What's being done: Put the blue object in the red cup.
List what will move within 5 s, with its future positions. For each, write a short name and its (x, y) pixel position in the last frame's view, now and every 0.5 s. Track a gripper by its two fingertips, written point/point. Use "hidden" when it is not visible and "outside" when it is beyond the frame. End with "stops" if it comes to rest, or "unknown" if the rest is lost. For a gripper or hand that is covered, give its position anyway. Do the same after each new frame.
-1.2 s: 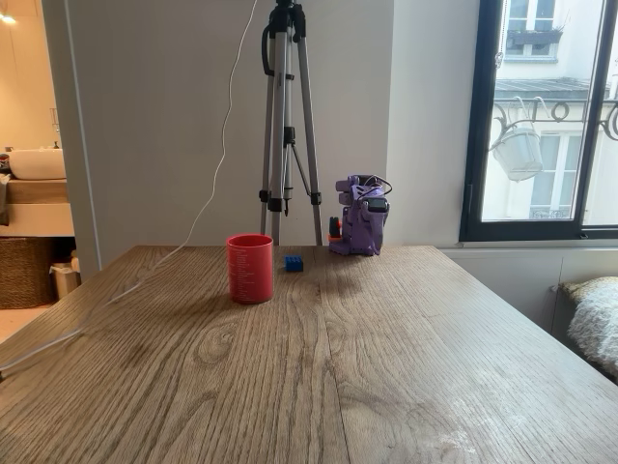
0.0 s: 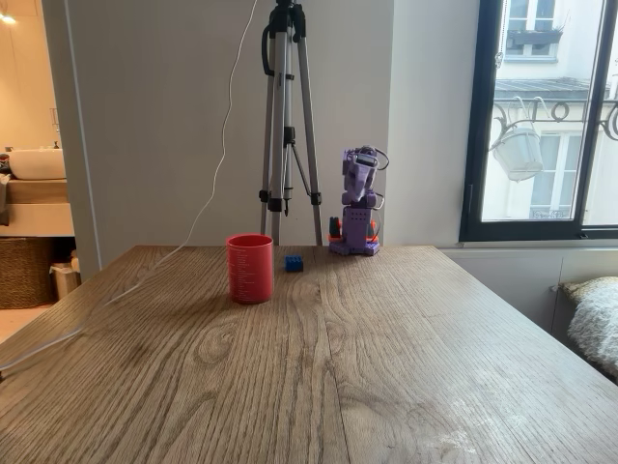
blue block: (294, 264) (294, 264) (294, 264) (294, 264) (294, 264) (294, 264) (294, 264) (294, 264) (270, 222) (240, 169) (242, 162)
purple robot gripper: (357, 196)/(358, 201) (320, 187)/(322, 192) (305, 207)/(309, 210) (298, 228)/(304, 229) (297, 240)/(302, 242) (291, 249)/(304, 251) (283, 254)/(308, 258) (275, 259)/(313, 264) (254, 216)/(284, 227) (231, 162)/(247, 179) (234, 154)/(246, 173)

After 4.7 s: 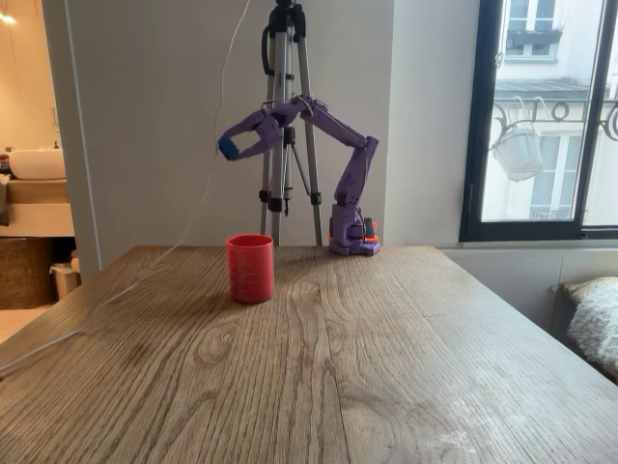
blue block: (228, 148) (251, 171) (268, 193) (261, 213) (255, 233) hidden hidden hidden hidden hidden hidden
purple robot gripper: (221, 140)/(232, 160) (243, 163)/(256, 182) (260, 181)/(275, 202) (256, 183)/(277, 211) (253, 186)/(278, 220) (255, 192)/(278, 222) (262, 201)/(275, 219) (269, 211)/(272, 217) (351, 141)/(351, 146) (369, 188)/(372, 192) (370, 238)/(374, 240)

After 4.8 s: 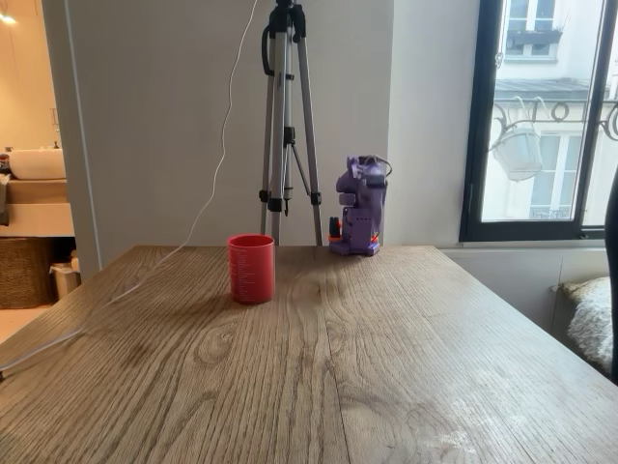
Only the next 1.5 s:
purple robot gripper: (371, 235)/(376, 237) (368, 242)/(372, 244) (365, 250)/(369, 251) (363, 254)/(367, 255)

